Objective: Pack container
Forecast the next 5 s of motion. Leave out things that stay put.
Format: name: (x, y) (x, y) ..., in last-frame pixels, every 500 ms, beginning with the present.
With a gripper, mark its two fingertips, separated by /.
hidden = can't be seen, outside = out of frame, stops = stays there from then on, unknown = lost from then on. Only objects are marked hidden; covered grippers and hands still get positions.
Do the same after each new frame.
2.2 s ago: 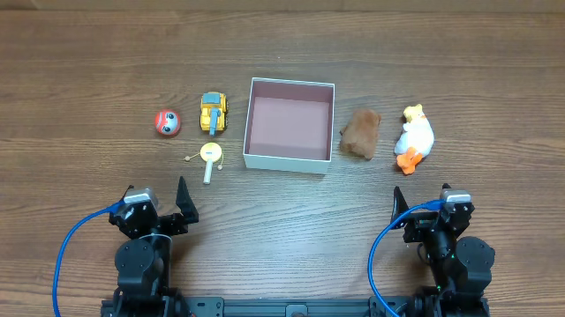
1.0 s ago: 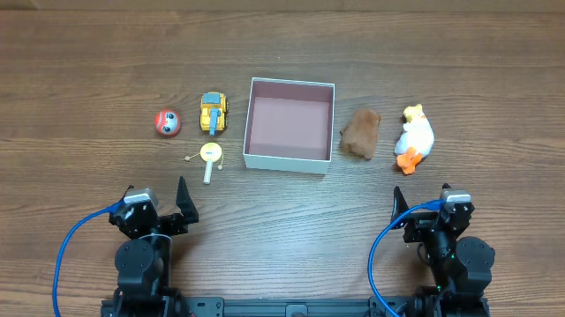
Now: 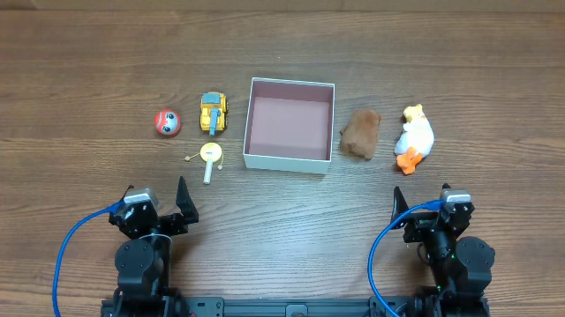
brown plush animal: (360, 134) (360, 134) (360, 134) (360, 134) (360, 134) (360, 134) (363, 136) (345, 127) (296, 107) (280, 124) (278, 124)
robot's left gripper: (135, 188)/(181, 179) (135, 188)/(181, 179) (152, 184)/(196, 181) (149, 166)/(195, 160) (156, 126)/(201, 120) (163, 144)/(206, 137) stops
robot's right gripper: (397, 189)/(443, 186) (397, 189)/(442, 186) (374, 197)/(413, 182) (387, 174)/(426, 173) (373, 125)/(412, 133) (347, 124)/(385, 134) (351, 129)/(376, 138) (374, 118)/(381, 120) (284, 108)/(297, 111) (261, 115)/(290, 120) (271, 116)/(298, 118)

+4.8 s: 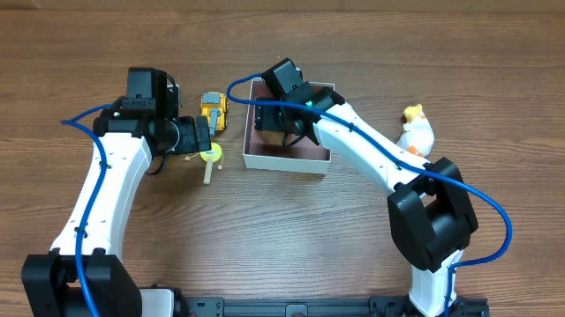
white box with pink interior: (290, 126) (290, 126) (290, 126) (290, 126) (290, 126) (290, 126) (291, 126) (293, 126) (296, 127) (300, 127) (302, 128)
brown plush animal: (278, 123) (278, 126) (286, 129) (284, 127) (283, 127) (283, 127) (284, 128) (286, 128) (288, 129) stops
white plush duck: (415, 138) (415, 138) (415, 138) (415, 138) (415, 143) (416, 150) (374, 132) (326, 127) (319, 126) (323, 126) (325, 126)
robot's left gripper: (164, 145)/(206, 138) (164, 145)/(206, 138) (164, 145)/(206, 138) (164, 145)/(206, 138) (164, 145)/(206, 138) (164, 145)/(206, 138) (164, 145)/(206, 138) (164, 145)/(206, 138) (164, 145)/(206, 138) (163, 144)/(206, 137) (158, 132)/(201, 125)
robot's right gripper: (260, 116)/(288, 118) (267, 106)/(288, 108) (279, 100)/(295, 102) (387, 101)/(418, 118) (406, 135)/(434, 152) (416, 153)/(417, 154) (316, 112)/(319, 113) (311, 129)/(328, 127) (302, 126)/(339, 120) (327, 109)/(344, 108) (415, 106)/(443, 127)

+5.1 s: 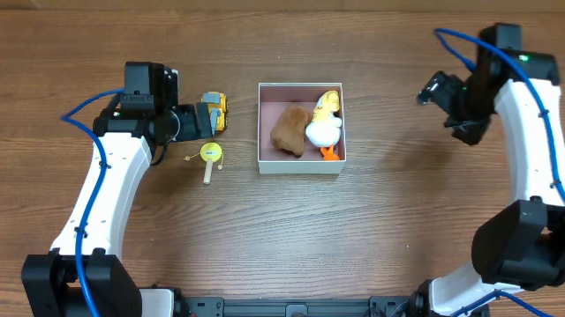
yellow toy truck: (214, 113) (214, 113) (214, 113) (214, 113) (250, 113) (287, 113) (300, 136) (290, 144) (293, 151) (293, 151) (289, 155)
robot's left gripper: (166, 127)/(208, 121) (177, 104)/(215, 103) (201, 113)/(231, 115) (201, 121)/(227, 122) (199, 110)/(223, 111) (264, 90)/(286, 104) (287, 131)/(296, 152) (278, 130)/(290, 161) (285, 125)/(293, 139) (296, 149)/(296, 149) (289, 159)/(289, 159)

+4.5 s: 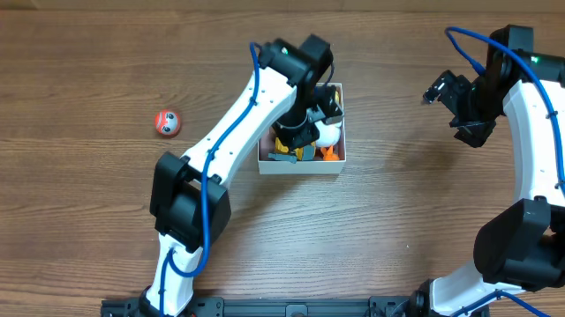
yellow toy truck: (293, 151) (289, 155) (285, 159) stops
red and grey ball: (168, 122) (168, 122) (168, 122) (168, 122) (168, 122) (172, 129) (224, 118) (277, 108) (305, 120) (304, 123) (299, 125)
robot's left gripper: (296, 149)/(296, 149) (289, 159)/(289, 159) (252, 110)/(286, 141) (154, 124)/(197, 126) (153, 122)/(191, 119) (164, 126)/(187, 125) (171, 110)/(179, 110) (269, 93)/(280, 98) (282, 102)/(312, 122) (306, 104)/(306, 104) (305, 137)/(305, 137)

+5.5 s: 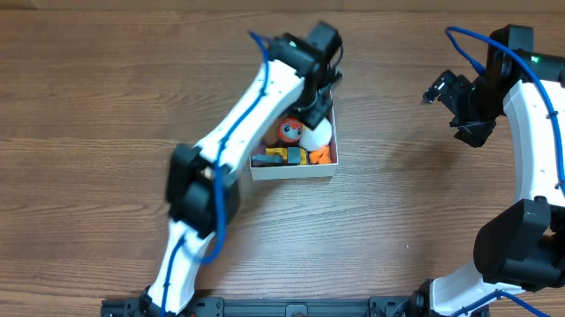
yellow wooden rattle drum: hidden (210, 158) (210, 158) hidden (215, 119) (280, 108) (290, 129) stops
robot's left gripper: (297, 109)/(317, 122) (208, 110)/(243, 120) (203, 173)/(222, 174) (205, 183)/(213, 184) (208, 152)/(211, 153) (273, 117)/(278, 119) (258, 139)/(296, 157) (158, 92)/(215, 97) (76, 104)/(142, 94) stops
robot's right gripper: (424, 103)/(456, 133) (424, 103)/(456, 133) (424, 103)/(456, 133) (424, 103)/(456, 133) (424, 103)/(456, 133) (424, 103)/(456, 133) (424, 103)/(456, 133) (424, 103)/(456, 133) (423, 102)/(455, 133) (387, 97)/(430, 119) (472, 126)/(517, 155)

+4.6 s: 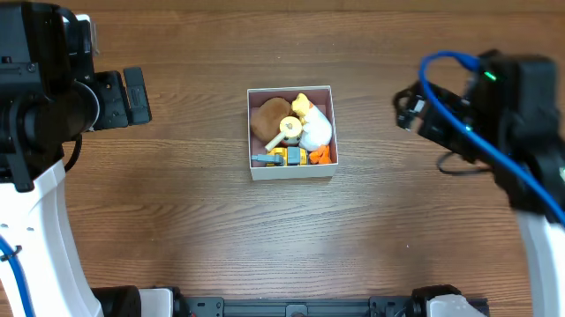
robot's left gripper: (76, 104)/(143, 94) (76, 104)/(143, 94) (76, 104)/(143, 94) (76, 104)/(143, 94) (76, 104)/(143, 94) (76, 104)/(142, 94) (48, 91)/(122, 81) (114, 166)/(168, 159) (136, 193)/(183, 187) stops
robot's right gripper: (398, 98)/(443, 119) (464, 141)/(506, 167) (428, 189)/(464, 209) (421, 194)/(456, 213) stops

